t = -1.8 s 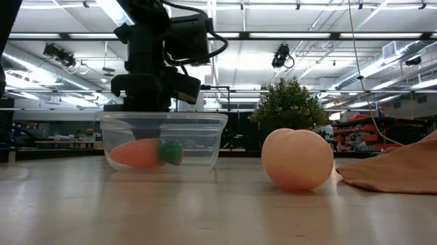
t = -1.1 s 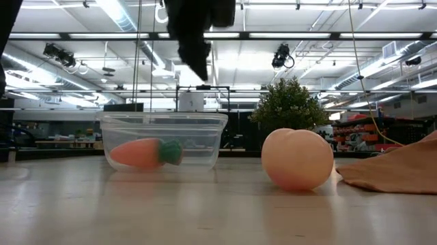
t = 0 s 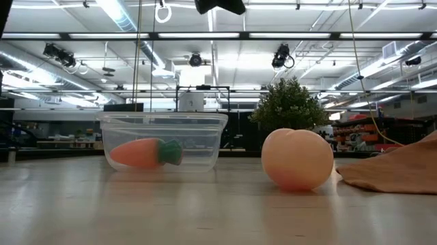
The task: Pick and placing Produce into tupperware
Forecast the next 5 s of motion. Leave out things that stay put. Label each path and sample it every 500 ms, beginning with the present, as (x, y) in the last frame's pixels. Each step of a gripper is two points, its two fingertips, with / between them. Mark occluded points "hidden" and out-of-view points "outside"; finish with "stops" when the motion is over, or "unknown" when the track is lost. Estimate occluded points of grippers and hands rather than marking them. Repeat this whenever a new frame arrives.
toy peach: (297, 160) (297, 160) (297, 160) (297, 160) (297, 160) (297, 160) (297, 160) (299, 159) (308, 140) (320, 67) (278, 65)
robot's left gripper: (241, 15)/outside (261, 36)/(264, 17) (289, 78)/(295, 55) (295, 105)/(291, 90) (294, 139)/(286, 131) (298, 149)/(288, 144) (300, 167)/(286, 171) (302, 178)/(289, 186) (301, 176)/(292, 181) (325, 77)/(330, 64) (269, 91)/(269, 81)

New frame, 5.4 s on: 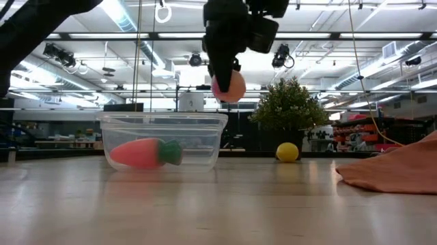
toy peach: (229, 86) (222, 68) (205, 66) (168, 91) (168, 115) (169, 135) (172, 140) (171, 148) (168, 148) stops
robot's left gripper: (221, 102)/(222, 92) (218, 83)/(219, 72) (200, 78)/(201, 67) (169, 112)/(166, 105) (167, 133)/(164, 129) (169, 150)/(164, 147) (173, 151)/(169, 149) (172, 161)/(167, 158) (172, 154)/(166, 149) (207, 97)/(204, 86) (271, 9)/outside

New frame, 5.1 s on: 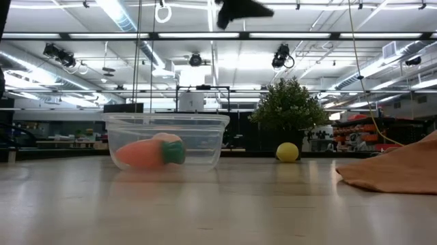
robot's left gripper: (272, 14)/outside (210, 25)/(215, 11) (176, 24)/(178, 11) (171, 31)/(173, 18) (172, 28)/(174, 16) (173, 31)/(176, 19) stops
robot's right gripper: outside outside (323, 23)/(327, 33) (356, 106)/(367, 109) (361, 127)/(383, 130) (364, 147)/(385, 147) (366, 152)/(388, 151) (367, 152)/(388, 152) (367, 161)/(390, 162) (368, 161)/(387, 162) (371, 162)/(386, 162)

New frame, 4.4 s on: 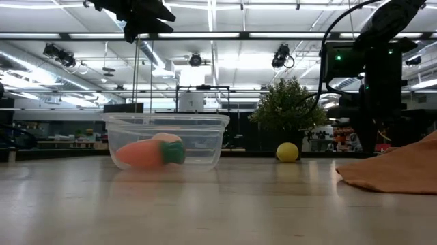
red toy cherry: hidden hidden hidden hidden (361, 132) (305, 86) (249, 41) (209, 43) (184, 39) (184, 58) (184, 99)
black toy cherry: (375, 159) (375, 159) (375, 159) (375, 159) (368, 159) (350, 159) (333, 159) (329, 158) (328, 158) (335, 158) (330, 158)
robot's left gripper: (173, 31)/(176, 21) (173, 31)/(176, 21) (173, 31)/(176, 21) (173, 31)/(176, 21) (173, 31)/(176, 21) (173, 31)/(176, 21) (173, 32)/(175, 22) (151, 25)/(153, 16) (141, 18)/(143, 9) stops
robot's right gripper: (367, 161)/(388, 162) (370, 162)/(386, 162) (372, 162)/(384, 162) (374, 162)/(384, 163) (358, 151)/(367, 152) (307, 86)/(315, 91) (239, 37)/(245, 45) (201, 40)/(207, 49) (178, 32)/(183, 42) (179, 55)/(184, 65) (177, 98)/(181, 105)

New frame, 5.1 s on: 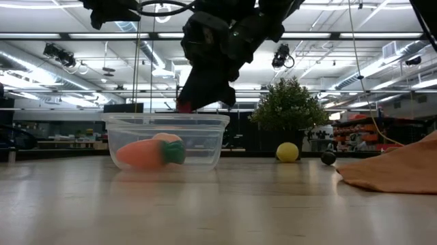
red toy cherry: (184, 108) (194, 119) (198, 120) (202, 120) (202, 120) (203, 121) (203, 122) (197, 130) (196, 148) (205, 157) (210, 157)
robot's right gripper: (179, 103)/(182, 109) (191, 119)/(193, 122) (194, 122)/(195, 123) (199, 124)/(199, 125) (198, 124)/(199, 125) (201, 123)/(201, 126) (202, 125)/(202, 127) (193, 137)/(194, 140) (190, 135)/(192, 137) (196, 106)/(200, 111) (257, 85)/(263, 90)

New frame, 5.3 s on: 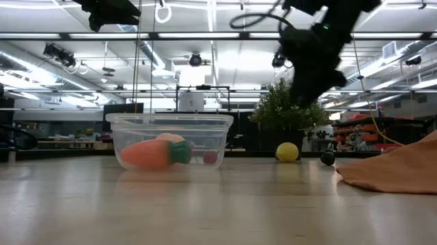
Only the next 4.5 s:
black toy cherry: (328, 159) (327, 159) (328, 159) (327, 159) (327, 159) (326, 159) (311, 141) (284, 109) (242, 56) (192, 54)
robot's right gripper: (289, 102)/(297, 107) (313, 136)/(321, 139) (316, 150)/(330, 151) (315, 150)/(330, 152) (316, 162)/(331, 163) (316, 162)/(327, 163) (318, 162)/(324, 163) (290, 132)/(296, 134) (239, 49)/(243, 56) (180, 45)/(183, 51)

